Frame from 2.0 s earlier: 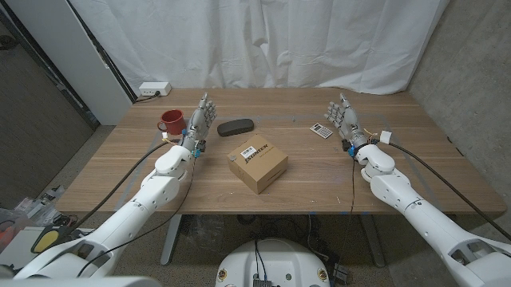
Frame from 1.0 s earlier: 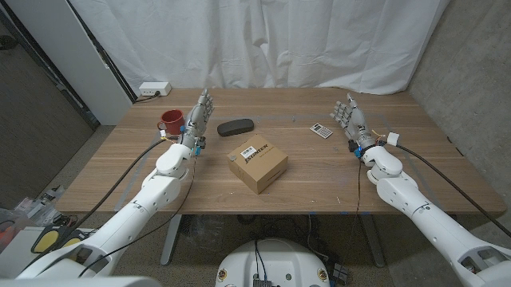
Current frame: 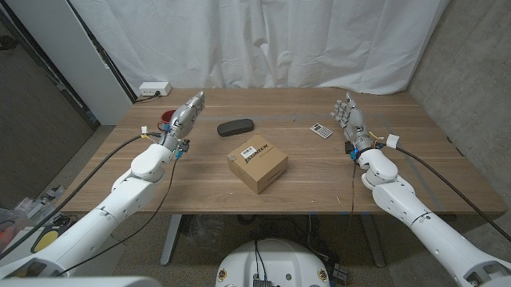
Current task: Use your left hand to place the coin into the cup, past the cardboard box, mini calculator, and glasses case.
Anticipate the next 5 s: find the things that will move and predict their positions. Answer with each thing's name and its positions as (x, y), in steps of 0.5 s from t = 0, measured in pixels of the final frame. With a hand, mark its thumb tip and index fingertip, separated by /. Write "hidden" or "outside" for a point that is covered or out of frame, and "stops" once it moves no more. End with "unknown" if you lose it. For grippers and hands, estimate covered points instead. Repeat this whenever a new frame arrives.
left robot hand: (202, 92)/(203, 95) (201, 99)/(199, 95) (200, 106)/(195, 97) (197, 110)/(191, 98) (197, 116)/(188, 100) (200, 122)/(190, 105) (205, 129)/(194, 110) (208, 136)/(197, 116) (207, 143)/(199, 121) (207, 148)/(201, 123) (208, 152)/(205, 127)
right robot hand: (348, 93)/(338, 101) (347, 93)/(337, 101) (347, 91)/(338, 99) (346, 91)/(338, 99) (344, 92)/(337, 100) (346, 91)/(338, 99) (352, 90)/(344, 97) (361, 86)/(352, 95) (367, 82)/(357, 93) (369, 79)/(359, 92) (370, 76)/(360, 89)

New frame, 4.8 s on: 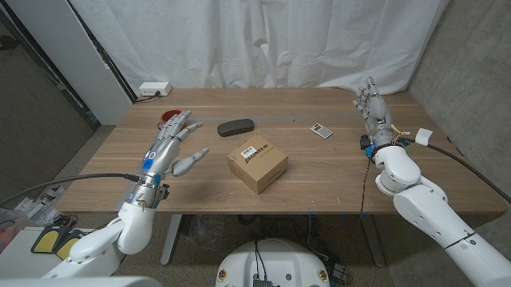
left robot hand: (208, 149)/(202, 124) (209, 156)/(209, 132) (208, 159)/(212, 135) (207, 160)/(214, 139) (210, 161)/(217, 145) (215, 163)/(223, 149) (220, 164)/(228, 153) (222, 164)/(230, 155) (224, 164)/(233, 158) stops

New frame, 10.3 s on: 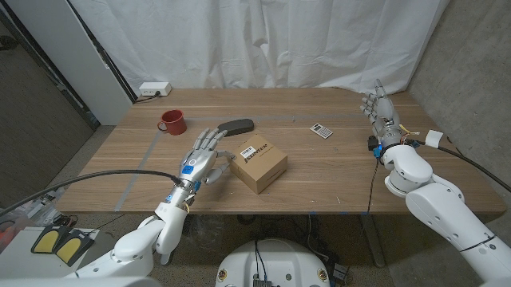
small silver coin: (232, 158) (233, 158) (234, 159) (234, 159) (235, 159) (235, 158) (233, 156) (231, 153) (229, 149) (225, 141) (220, 133)
left robot hand: (230, 162)/(235, 157) (232, 160)/(235, 157) (233, 160)/(236, 158) (233, 161)/(236, 160) (233, 161)/(237, 160) (233, 159)/(239, 158) (231, 156)/(237, 157) (229, 154)/(234, 155) (227, 150)/(232, 150) (224, 142)/(228, 140) (219, 134)/(222, 132)
right robot hand: (378, 80)/(366, 96) (377, 80)/(365, 96) (379, 79)/(366, 95) (379, 78)/(366, 94) (380, 77)/(367, 94) (381, 77)/(368, 94) (383, 77)/(369, 95) (384, 79)/(370, 95) (386, 80)/(371, 97) (390, 81)/(374, 97) (394, 79)/(376, 95)

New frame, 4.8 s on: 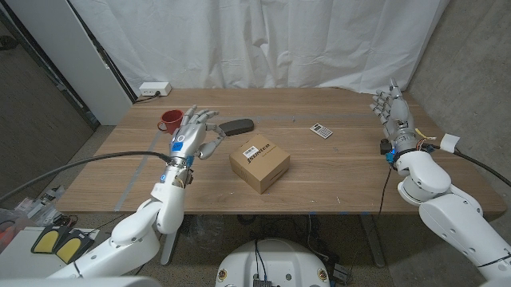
small silver coin: (223, 136) (217, 129) (209, 120) (201, 110) (193, 100) (182, 95) (171, 93) (160, 94) (154, 96) (152, 96) hidden
left robot hand: (222, 137)/(224, 135) (215, 130)/(218, 127) (208, 122)/(210, 119) (200, 112)/(202, 109) (192, 102)/(193, 99) (181, 96)/(183, 94) (169, 94)/(172, 92) (159, 95)/(161, 94) (152, 97)/(154, 95) (150, 98)/(152, 95) (149, 100)/(151, 98)

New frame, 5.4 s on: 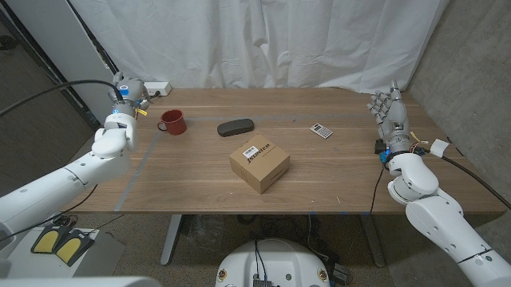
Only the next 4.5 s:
left robot hand: (148, 102)/(150, 100) (155, 106)/(158, 104) (162, 108)/(164, 106) (166, 110)/(168, 108) (167, 112)/(170, 109) (166, 112)/(169, 109) (165, 112)/(168, 110) (165, 109)/(167, 106) (167, 100)/(168, 95) (170, 90)/(169, 84)

